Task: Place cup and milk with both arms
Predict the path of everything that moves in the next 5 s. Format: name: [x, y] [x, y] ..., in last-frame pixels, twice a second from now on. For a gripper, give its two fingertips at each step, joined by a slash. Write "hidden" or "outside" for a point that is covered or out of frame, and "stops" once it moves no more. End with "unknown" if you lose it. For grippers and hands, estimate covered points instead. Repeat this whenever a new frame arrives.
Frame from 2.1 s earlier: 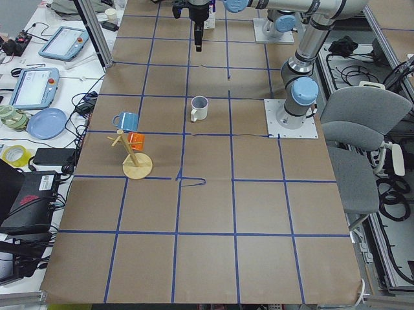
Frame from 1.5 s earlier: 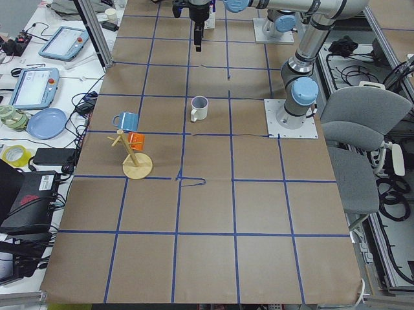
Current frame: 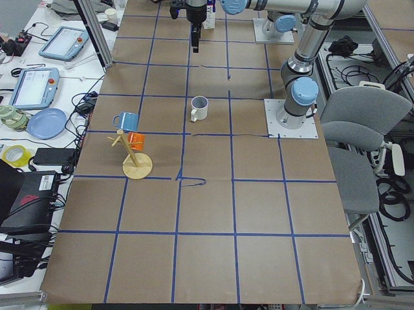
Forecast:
white mug: [199, 108] [199, 108] [199, 108] [199, 108] [199, 108] [199, 108] [196, 106] [188, 101] [181, 92] [177, 74] [174, 61]
right gripper: [195, 53]/[195, 48] [196, 55]/[196, 51] [197, 65]/[197, 60] [199, 88]/[199, 83] [205, 103]/[204, 97] [206, 113]/[205, 106] [203, 115]/[201, 108] [195, 106]/[193, 101] [187, 96]/[185, 91] [183, 77]/[181, 72] [180, 63]/[179, 59]

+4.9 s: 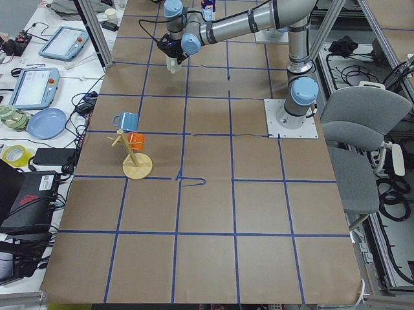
white mug: [173, 61] [177, 61] [181, 60] stops
blue and white milk carton: [208, 14] [208, 14] [208, 14] [208, 14] [208, 14] [208, 14] [208, 14] [207, 13] [202, 11] [189, 15] [185, 24]
right gripper: [179, 63]/[178, 59] [182, 63]/[181, 58] [186, 62]/[185, 57] [188, 61]/[187, 56] [186, 59]/[185, 54] [184, 56]/[183, 52] [172, 55]/[172, 51] [181, 55]/[181, 51] [189, 57]/[189, 52] [196, 66]/[196, 62] [198, 66]/[198, 61]
left gripper: outside outside outside [208, 5]/[208, 1] [208, 6]/[208, 2] [208, 7]/[208, 3] [208, 7]/[208, 3] [207, 6]/[207, 2] [202, 3]/[202, 0] [188, 7]/[188, 3] [184, 16]/[184, 12]

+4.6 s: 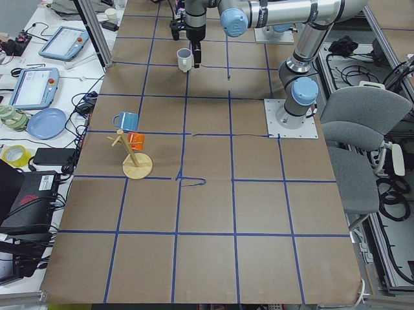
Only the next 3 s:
blue and white milk carton: [186, 15] [185, 26] [183, 36] [183, 41] stops
left gripper: [185, 8]/[185, 4] [184, 18]/[184, 14] [182, 28]/[182, 24] [182, 34]/[182, 29] [182, 34]/[182, 29] [181, 32]/[181, 27] [181, 30]/[181, 25]

